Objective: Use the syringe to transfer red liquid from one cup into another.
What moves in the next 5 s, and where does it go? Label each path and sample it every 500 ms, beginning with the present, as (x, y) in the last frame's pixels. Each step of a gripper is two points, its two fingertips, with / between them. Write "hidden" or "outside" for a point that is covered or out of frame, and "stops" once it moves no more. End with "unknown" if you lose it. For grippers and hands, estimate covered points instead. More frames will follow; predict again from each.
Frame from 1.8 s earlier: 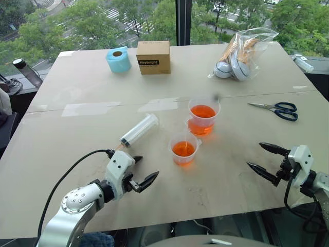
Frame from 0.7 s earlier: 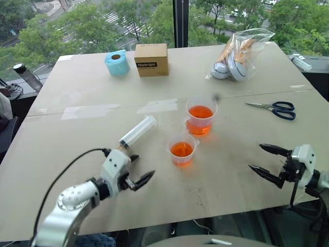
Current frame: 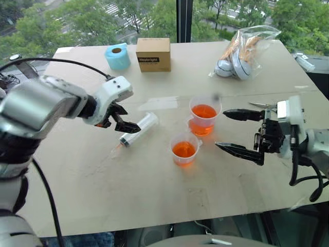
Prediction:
large clear plastic syringe: (138, 131) (138, 131) (138, 131) (147, 102) (156, 74) (186, 58) (204, 73) (208, 87) stops
left gripper: (128, 114)/(141, 130) (139, 115)/(149, 128) (141, 117)/(150, 130) (150, 87)/(159, 100) (158, 57)/(167, 69) (187, 42)/(197, 54) (204, 59)/(215, 70) (207, 73)/(217, 85) stops
right gripper: (223, 113)/(214, 144) (220, 107)/(209, 136) (219, 109)/(208, 136) (221, 90)/(208, 113) (222, 71)/(208, 90) (234, 31)/(217, 42) (237, 30)/(218, 42) (225, 55)/(206, 70) (217, 64)/(202, 77) (214, 62)/(206, 71) (213, 60)/(205, 68)

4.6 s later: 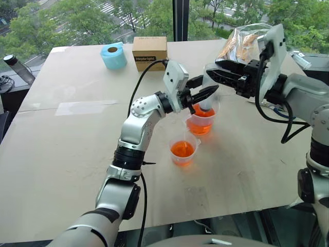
large clear plastic syringe: (210, 88) (207, 87) (205, 86) (203, 84) (209, 86) (208, 65) (210, 66) (209, 70) (201, 87) (194, 103) (192, 111)
left gripper: (208, 75)/(219, 85) (206, 75)/(217, 85) (204, 74)/(214, 84) (202, 75)/(212, 84) (206, 80)/(216, 90) (206, 57)/(217, 69) (207, 58)/(219, 70) (206, 64)/(218, 80) (198, 81)/(210, 99) (192, 97)/(203, 112) (189, 104)/(200, 118)
right gripper: (214, 62)/(206, 71) (213, 59)/(205, 67) (212, 56)/(203, 63) (212, 54)/(203, 58) (235, 21)/(226, 23) (256, 53)/(243, 59) (255, 74)/(240, 82) (259, 69)/(244, 81) (251, 62)/(239, 76) (219, 68)/(211, 87) (200, 74)/(195, 90)

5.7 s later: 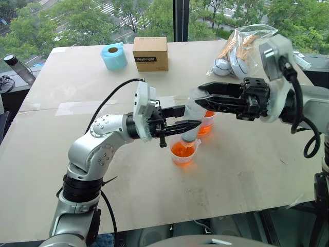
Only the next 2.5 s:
large clear plastic syringe: (194, 117) (194, 121) (180, 112) (127, 117) (118, 123) (110, 128)
left gripper: (192, 108)/(202, 122) (192, 108)/(202, 122) (179, 98)/(190, 111) (128, 104)/(138, 114) (113, 105)/(129, 115) (103, 84)/(124, 97)
right gripper: (198, 87)/(194, 101) (200, 91)/(197, 104) (217, 77)/(216, 86) (249, 102)/(242, 109) (252, 122)/(245, 132) (255, 140)/(247, 155)

